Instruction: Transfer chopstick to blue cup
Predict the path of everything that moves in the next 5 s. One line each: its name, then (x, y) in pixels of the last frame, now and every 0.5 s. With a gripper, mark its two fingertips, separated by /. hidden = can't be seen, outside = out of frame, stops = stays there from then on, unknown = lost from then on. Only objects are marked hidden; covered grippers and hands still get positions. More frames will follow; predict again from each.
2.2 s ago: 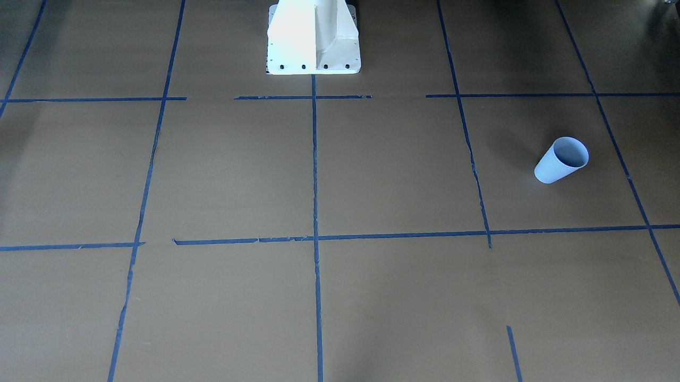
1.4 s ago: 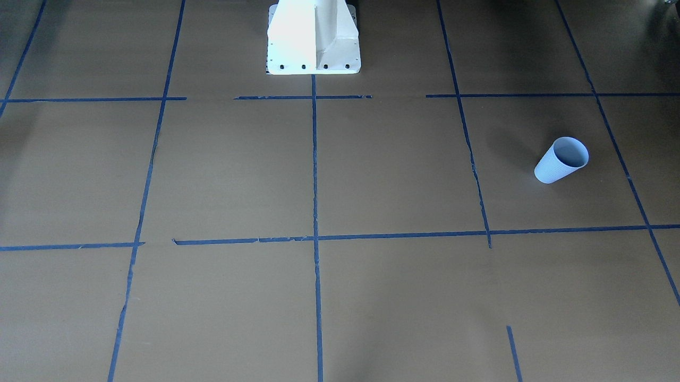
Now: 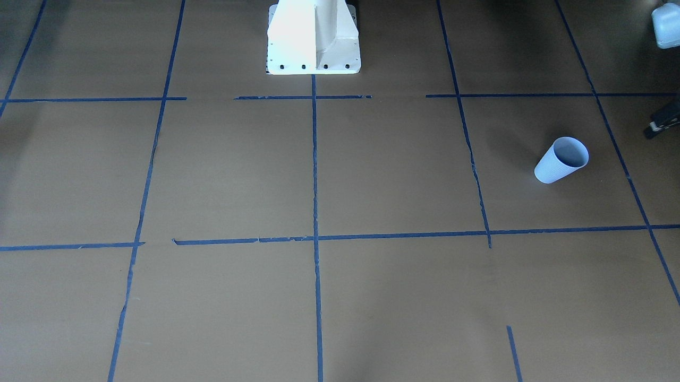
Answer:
light blue cup: (561, 160) (561, 160) (561, 160) (561, 160) (504, 154) (445, 148) (395, 149) (356, 158) (317, 168) stops
robot's left gripper: (662, 139)/(626, 140) (613, 152)/(580, 155) (597, 154)/(565, 156) (582, 156)/(567, 158) (562, 145)/(561, 145) (506, 142)/(505, 143) (377, 147)/(376, 147) (340, 163)/(338, 163) (334, 159)/(333, 160) (332, 158)/(330, 158) (337, 157)/(319, 161)

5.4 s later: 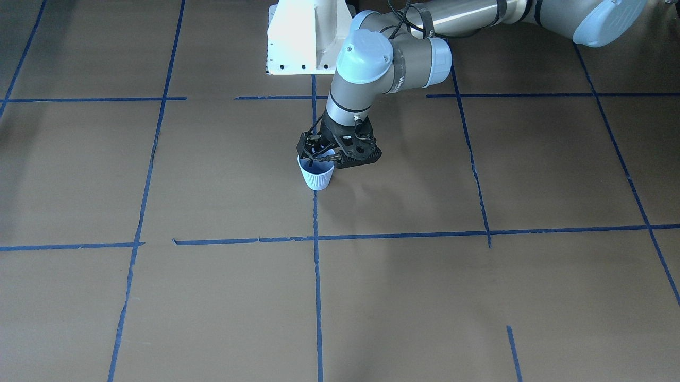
robot's left gripper: (347, 155)/(311, 161) (375, 137)/(337, 145) (417, 127)/(379, 135) (421, 127)/(384, 135) (421, 127)/(383, 135) (421, 128)/(383, 137) (423, 130)/(386, 139) (425, 130)/(389, 140) (427, 131)/(390, 140) (423, 128)/(387, 138) (422, 126)/(385, 135)

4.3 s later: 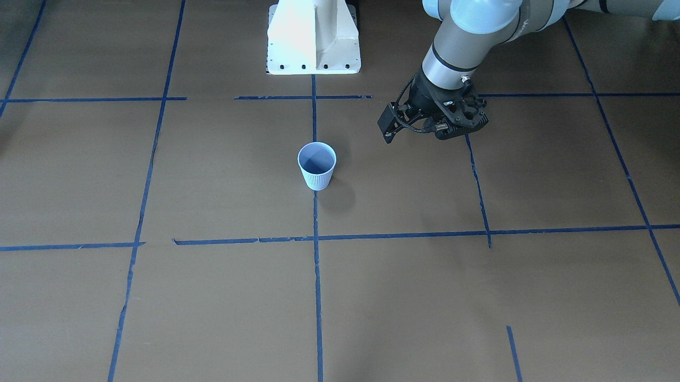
pink chopstick: hidden hidden hidden hidden (13, 121) (142, 124) (266, 130) (292, 151) (319, 171) stops
robot's left gripper: (425, 129)/(388, 139) (422, 127)/(385, 136) (421, 126)/(385, 134) (428, 122)/(391, 130) (483, 136)/(443, 139) (612, 152)/(566, 150) outside/(665, 155) outside/(676, 154) outside/(677, 154) outside outside
robot's right gripper: outside outside outside outside outside (144, 127)/(138, 128) (277, 127)/(272, 128) (323, 143)/(318, 144) (328, 144)/(314, 146) (292, 131)/(244, 138) (125, 145)/(69, 159)

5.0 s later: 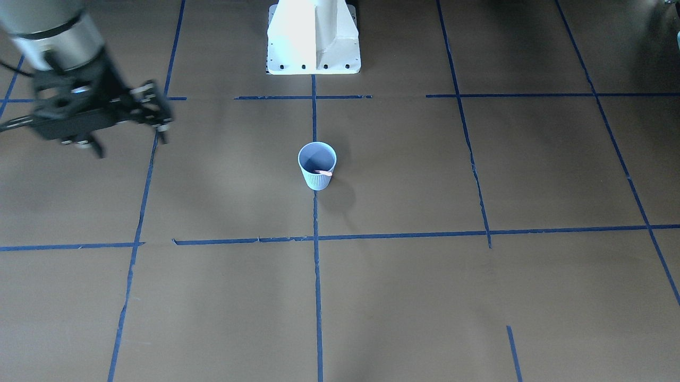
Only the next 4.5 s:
robot's right gripper: (138, 144)/(82, 157) outside outside outside outside outside outside outside stops

